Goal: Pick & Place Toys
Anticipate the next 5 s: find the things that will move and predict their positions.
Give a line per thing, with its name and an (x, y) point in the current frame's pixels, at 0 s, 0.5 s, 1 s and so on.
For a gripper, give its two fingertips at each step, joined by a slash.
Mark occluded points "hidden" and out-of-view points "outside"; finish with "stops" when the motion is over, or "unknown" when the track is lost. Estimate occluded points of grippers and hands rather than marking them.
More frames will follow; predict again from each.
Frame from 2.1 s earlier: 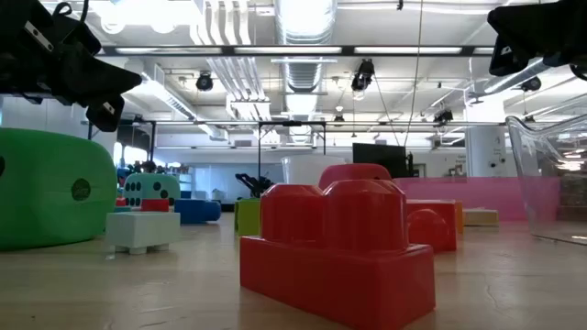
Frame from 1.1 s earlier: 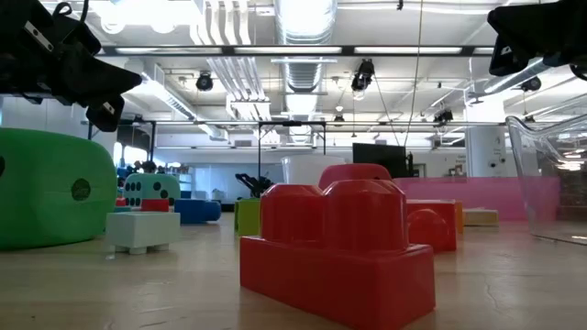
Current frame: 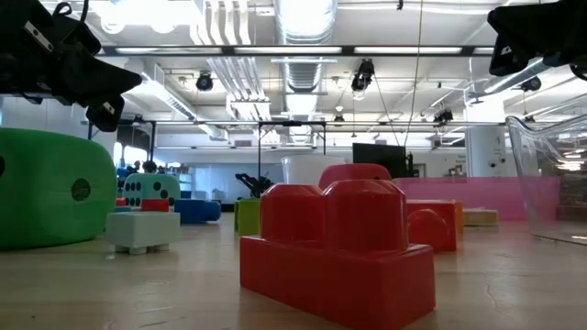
robot's left gripper: (140, 82)/(139, 81) (142, 79)/(141, 78) (152, 32)/(151, 30) (174, 23)/(174, 21) outside outside outside (167, 17)/outside (169, 28)/outside (168, 30)/outside (167, 30)/outside
robot's right gripper: (492, 16)/(489, 18) outside outside outside outside outside outside outside/(363, 1) (330, 24)/(348, 47) (342, 93)/(362, 108) (344, 148)/(364, 157)

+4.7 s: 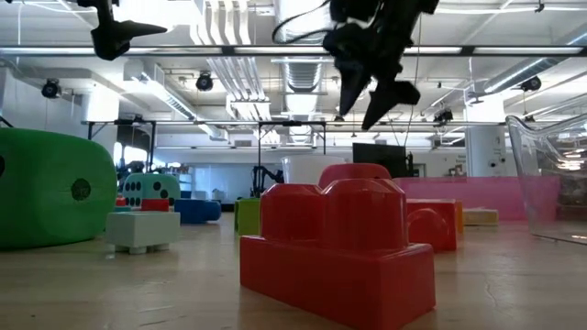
red foam die: (355, 198) (355, 198) (350, 198) (346, 197) (339, 196) (345, 187) (350, 166) (353, 136) (372, 132) (393, 138) (415, 151)
robot's right gripper: (343, 117)/(363, 130) (346, 150)/(365, 158) (350, 169)/(368, 179) (342, 175)/(360, 188) (348, 183)/(351, 185) (343, 155)/(345, 156) (353, 137)/(353, 137) (358, 110)/(358, 110) (378, 109)/(378, 109) (402, 118)/(402, 118) (425, 132)/(425, 132)

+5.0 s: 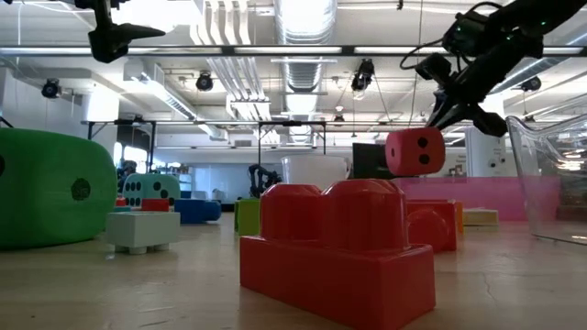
red foam die: (415, 151) (418, 170) (418, 179) (417, 189) (418, 193) stops
robot's right gripper: (425, 132)/(425, 132) (427, 150)/(427, 150) (426, 163)/(426, 163) (427, 171)/(427, 171) (427, 172)/(428, 173) (424, 169)/(432, 176) (414, 161)/(436, 180) (424, 154)/(447, 172) (445, 121)/(474, 135) (446, 134)/(482, 144) (444, 172)/(486, 176)

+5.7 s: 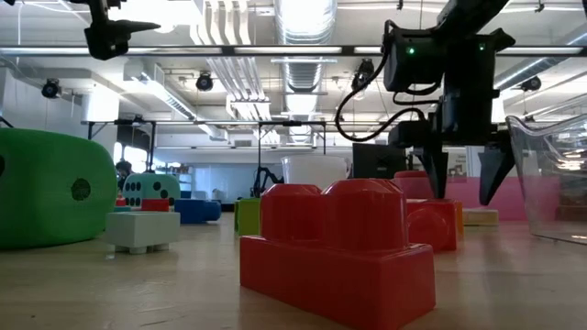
wooden block: (473, 217) (473, 217) (473, 217) (473, 217) (473, 217) (472, 217) (467, 215) (422, 171) (347, 81) (322, 34) (314, 20)
robot's left gripper: (161, 26)/outside (161, 26)/outside (160, 26)/outside (160, 26)/outside (160, 26)/outside (160, 26)/outside (160, 26)/outside (160, 32)/outside (195, 50)/outside (251, 29)/outside (278, 46)/outside
robot's right gripper: (440, 204)/(482, 205) (436, 195)/(475, 198) (438, 196)/(480, 199) (439, 196)/(480, 199) (429, 196)/(486, 199) (431, 218)/(488, 216) (437, 224)/(480, 222) (410, 184)/(439, 184) (335, 65)/(351, 77) (320, 32)/(335, 49) (317, 21)/(328, 39)

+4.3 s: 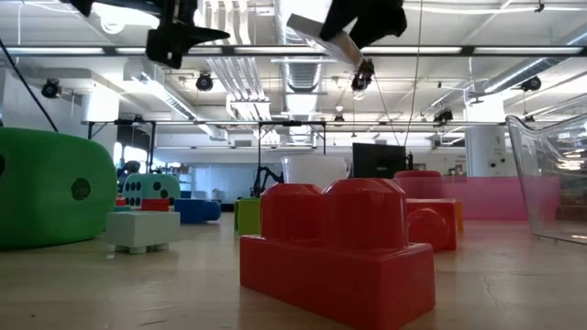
wooden block: (325, 39) (317, 26) (313, 20) (312, 20) (310, 20) (279, 14) (241, 7) (148, 4) (7, 6) hidden hidden
robot's left gripper: (232, 34)/outside (270, 43)/outside (288, 48)/outside (302, 36)/(312, 8) (305, 24)/(309, 14) (300, 17)/(303, 7) (251, 19)/(255, 9) outside outside outside outside
robot's right gripper: (324, 39)/(339, 55) (316, 21)/(328, 39) (318, 21)/(327, 38) (316, 21)/(326, 38) (314, 18)/(327, 40) (311, 9)/(324, 32) (319, 5)/(333, 31) (332, 26)/(344, 46) (337, 39)/(349, 57) stops

